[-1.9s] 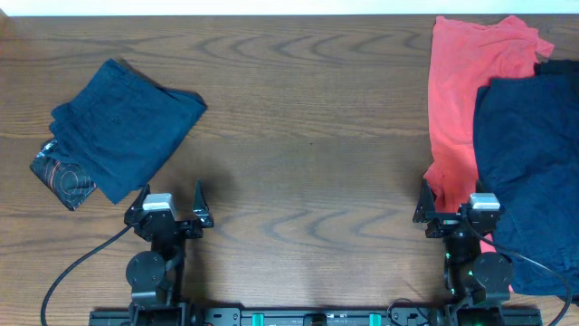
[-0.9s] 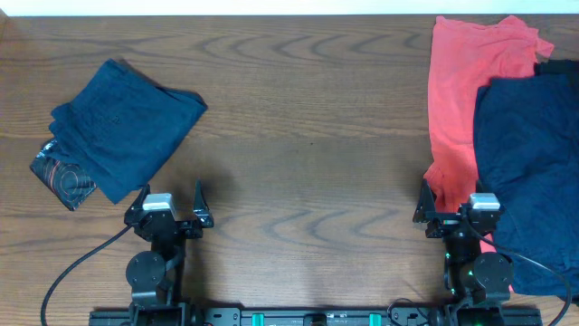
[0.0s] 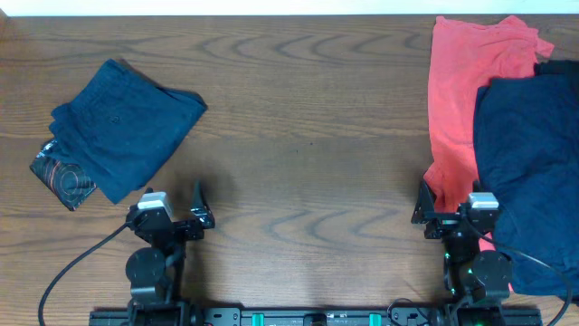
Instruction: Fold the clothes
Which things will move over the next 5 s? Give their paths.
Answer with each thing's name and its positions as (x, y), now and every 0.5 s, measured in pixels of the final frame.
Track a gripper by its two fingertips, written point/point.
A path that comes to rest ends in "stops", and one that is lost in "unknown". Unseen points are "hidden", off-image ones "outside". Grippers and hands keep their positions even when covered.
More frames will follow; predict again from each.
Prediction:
navy blue shorts: (534, 181) (534, 181) (534, 181) (534, 181) (535, 180) (517, 174) (502, 175) (485, 179) (439, 164) (429, 160) (429, 160)
red t-shirt: (483, 134) (483, 134) (483, 134) (483, 134) (483, 134) (473, 117) (463, 108) (461, 105) (463, 101) stops
black garment: (554, 168) (554, 168) (554, 168) (554, 168) (554, 168) (536, 175) (517, 177) (510, 177) (506, 177) stops
robot's left gripper: (153, 188)/(199, 183) (154, 185)/(200, 177) (173, 187)/(215, 180) (174, 187)/(216, 180) (175, 187)/(217, 180) (175, 187)/(217, 180) (175, 187)/(217, 180) (175, 187)/(217, 180) (175, 187)/(217, 180) (189, 185)/(228, 177) (265, 185)/(300, 180)
robot's right gripper: (423, 182)/(471, 183) (433, 179)/(483, 185) (446, 171)/(494, 179) (481, 211)/(515, 221) (504, 222)/(504, 222) (478, 168)/(478, 168) (449, 151)/(450, 151) (420, 158)/(420, 158) (333, 126)/(338, 119) (360, 136)/(376, 131) (422, 148)/(469, 153)

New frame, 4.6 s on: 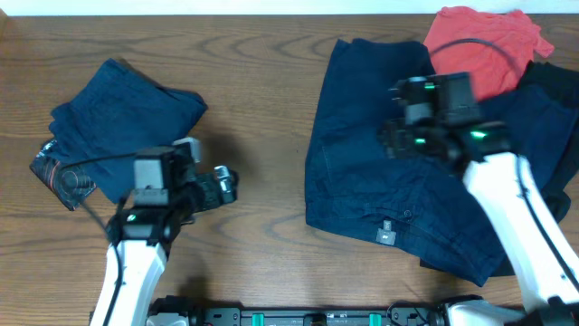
navy blue shorts: (429, 160) (429, 160) (425, 162) (364, 144) (325, 131) (325, 131) (325, 127) (323, 128) (319, 133) (315, 139) (311, 142)
red t-shirt: (463, 100) (463, 100) (463, 100) (447, 93) (437, 89) (437, 89) (436, 89) (439, 88) (446, 87) (452, 86) (482, 103)
black garment: (505, 177) (505, 177) (504, 178) (474, 190) (455, 197) (455, 197) (454, 197) (455, 197) (458, 196) (460, 195) (478, 207)
robot's left gripper: (201, 183)/(239, 176) (280, 189)/(314, 184) (332, 209)/(333, 209) (206, 105)/(220, 98) (236, 184)/(260, 173) (288, 211)/(313, 200) (269, 183)/(270, 183) (207, 156)/(208, 156) (219, 171)/(220, 171) stops
robot's right gripper: (382, 134)/(406, 131) (426, 150)/(473, 155) (427, 152)/(474, 158) (431, 153)/(478, 159) (431, 157)/(476, 163) (430, 160)/(477, 167) (434, 164)/(473, 169) (437, 154)/(442, 154) (391, 121)/(397, 122) (407, 144)/(416, 146) (518, 179)/(528, 186)

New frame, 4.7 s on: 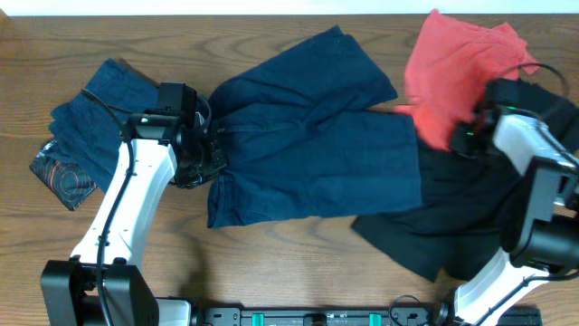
red t-shirt: (461, 87) (501, 118) (529, 140) stops
black garment: (466, 194) (489, 218) (506, 235) stops
robot's left gripper: (220, 171)/(221, 170) (220, 171)/(221, 170) (216, 172)/(224, 168) (213, 177)/(226, 171) (196, 206)/(222, 195) (206, 238)/(226, 220) (214, 235)/(227, 222) (221, 227)/(222, 226) (222, 227)/(222, 226) (225, 231)/(226, 231) (240, 214)/(241, 213)
robot's right gripper: (460, 153)/(470, 157) (555, 211)/(565, 221) (502, 138)/(516, 147) (419, 166)/(436, 169) (429, 180)/(452, 185) (418, 149)/(453, 171) (397, 184)/(428, 213) (391, 204)/(420, 237) (391, 205)/(417, 236) (395, 219)/(395, 219) (434, 182)/(434, 182)

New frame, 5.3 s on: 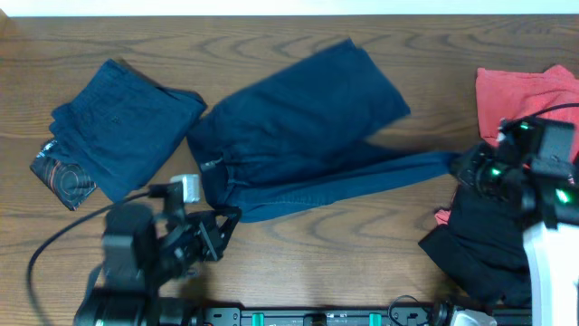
navy blue shorts: (306, 139) (344, 176) (316, 177) (292, 177) (287, 177) (288, 177) (300, 173) (327, 154) (331, 153) stops
robot's left gripper: (237, 210)/(238, 210) (227, 217)/(227, 217) (205, 212)/(206, 212) (185, 187)/(186, 186) (170, 210)/(196, 185) (176, 229)/(209, 200) (196, 224)/(227, 199) (220, 184)/(247, 168) (217, 168)/(249, 155) (217, 165)/(246, 152) (243, 170)/(243, 170)
robot's right gripper: (457, 161)/(457, 161) (479, 126)/(479, 126) (415, 97)/(415, 97) (369, 96)/(369, 96) (376, 119)/(389, 120) (371, 175)/(380, 174) (391, 184)/(398, 185) (431, 177)/(438, 180) (442, 166)/(453, 171) (439, 152)/(453, 158) (389, 149)/(389, 149)

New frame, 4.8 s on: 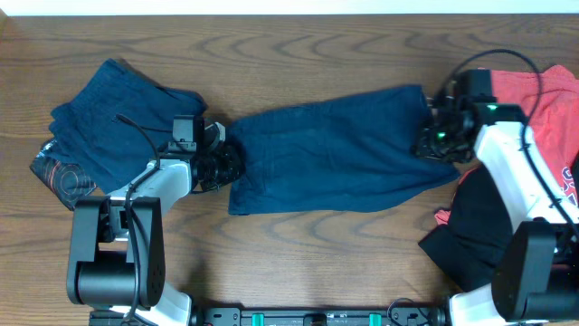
navy blue shorts: (338, 154) (323, 152) (305, 153) (296, 154) (302, 151) (317, 148) (331, 148) (333, 148) (337, 150) stops
robot's left gripper: (243, 168)/(244, 168) (238, 158)/(239, 158) (232, 126)/(232, 126) (231, 127)/(232, 126) (231, 125)/(232, 125) (291, 121)/(292, 120) (351, 128)/(352, 128) (353, 129)/(353, 129) (352, 129)/(354, 128) (355, 128)/(369, 125) (270, 125)/(285, 119)
robot's right gripper: (410, 149)/(417, 151) (353, 163)/(353, 163) (274, 185)/(275, 184) (329, 170)/(333, 169) (378, 192)/(381, 192) (373, 192)/(376, 192) (371, 193)/(374, 193) (366, 195)/(369, 194) (388, 172)/(398, 173) (399, 160)/(413, 163) (379, 168)/(392, 169)

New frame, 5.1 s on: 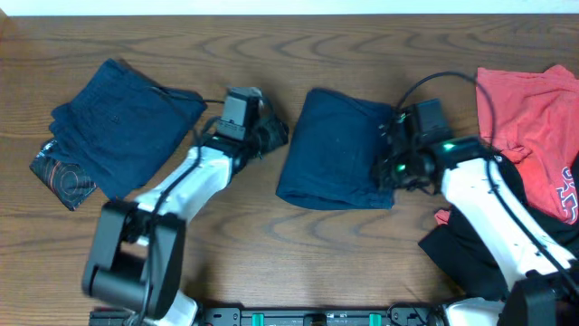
navy blue shorts: (338, 152) (333, 172) (334, 189) (333, 186) (331, 183) (326, 194) (320, 207) (320, 207) (316, 198) (167, 74) (128, 118)
robot's left gripper: (275, 137)/(290, 131) (299, 202)/(300, 202) (291, 223)/(296, 221) (272, 127)/(307, 130) (264, 143)/(293, 147) (250, 208)/(269, 204) (242, 160)/(281, 158) (268, 173)/(302, 183) (280, 166)/(281, 166) (136, 75)/(137, 75) (74, 136)/(75, 135)
robot's right gripper: (369, 178)/(382, 178) (361, 209)/(374, 209) (381, 156)/(403, 158) (383, 161)/(407, 164) (387, 163)/(414, 165) (387, 163)/(416, 166) (388, 165)/(417, 167) stops

